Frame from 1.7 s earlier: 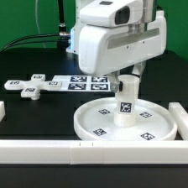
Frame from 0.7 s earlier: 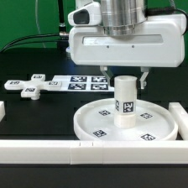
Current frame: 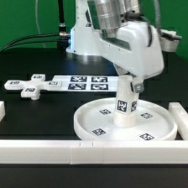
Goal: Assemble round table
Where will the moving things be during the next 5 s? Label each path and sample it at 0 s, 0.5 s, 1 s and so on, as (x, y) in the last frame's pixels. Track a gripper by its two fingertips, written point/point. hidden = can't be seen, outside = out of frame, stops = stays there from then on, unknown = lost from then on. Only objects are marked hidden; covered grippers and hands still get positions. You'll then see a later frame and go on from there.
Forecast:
gripper: (127, 84)/(136, 90) (128, 82)/(140, 91) (123, 83)/(147, 89) (110, 89)/(145, 87) (111, 92)/(145, 85) (124, 93)/(149, 83) (126, 95)/(140, 84) (126, 97)/(130, 86) (125, 95)/(126, 88) (124, 95)/(127, 88) (119, 94)/(133, 88)

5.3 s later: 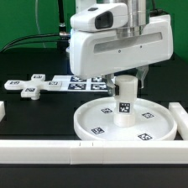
gripper: (117, 94)/(135, 89) (115, 92)/(137, 91) (115, 91)/(136, 91) (117, 88)/(134, 90) (115, 80)/(145, 82) (110, 70)/(143, 69) (91, 72)/(125, 68) (77, 72)/(112, 68) (56, 75)/(88, 69) (46, 76)/(77, 69) (25, 83)/(55, 75)

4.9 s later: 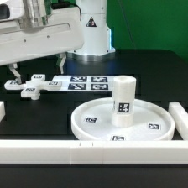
white cross-shaped table base: (33, 86) (33, 86) (33, 86) (33, 86) (33, 86) (33, 86) (33, 86) (33, 86) (34, 86) (36, 85) (31, 79)
gripper: (25, 83)/(55, 75) (14, 80)/(43, 74) (7, 78)/(35, 73) (16, 75)/(42, 69) (20, 80)/(45, 74) (21, 84)/(45, 78) (22, 86)/(46, 79) (23, 87)/(47, 80) (23, 88)/(47, 81) (27, 88)/(44, 83) (23, 83)/(40, 78)

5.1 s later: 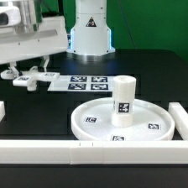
white cross-shaped table base: (30, 77) (67, 49) (92, 55) (112, 54) (128, 52) (137, 54) (129, 62) (126, 64) (125, 67) (125, 70) (125, 70)
gripper: (22, 78)/(39, 74) (51, 50)/(71, 47) (85, 57)/(105, 54) (111, 51)/(132, 47) (113, 53)/(134, 50) (125, 56)/(146, 52) (118, 63)/(139, 59) (115, 65)/(136, 60) (114, 68)/(134, 63) (113, 72)/(134, 67) (113, 72)/(134, 67)

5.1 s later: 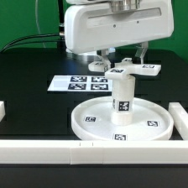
gripper: (113, 72)/(134, 67) (113, 72)/(135, 68) (115, 71)/(138, 70) (117, 71)/(135, 71) (122, 69)/(131, 72) (121, 65)/(134, 68) (122, 52)/(138, 52) (118, 57)/(151, 55) (116, 59)/(152, 53) (119, 60)/(150, 53) (124, 60)/(146, 53)

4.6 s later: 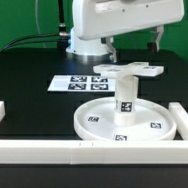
gripper: (119, 60)/(150, 53) (125, 60)/(144, 53) (127, 62)/(132, 55) (131, 64)/(125, 58) (131, 71)/(125, 63) (132, 74)/(126, 65) (129, 73)/(125, 67) (126, 73)/(128, 67) (119, 73)/(134, 68) (117, 73)/(137, 69) (115, 72)/(139, 70)

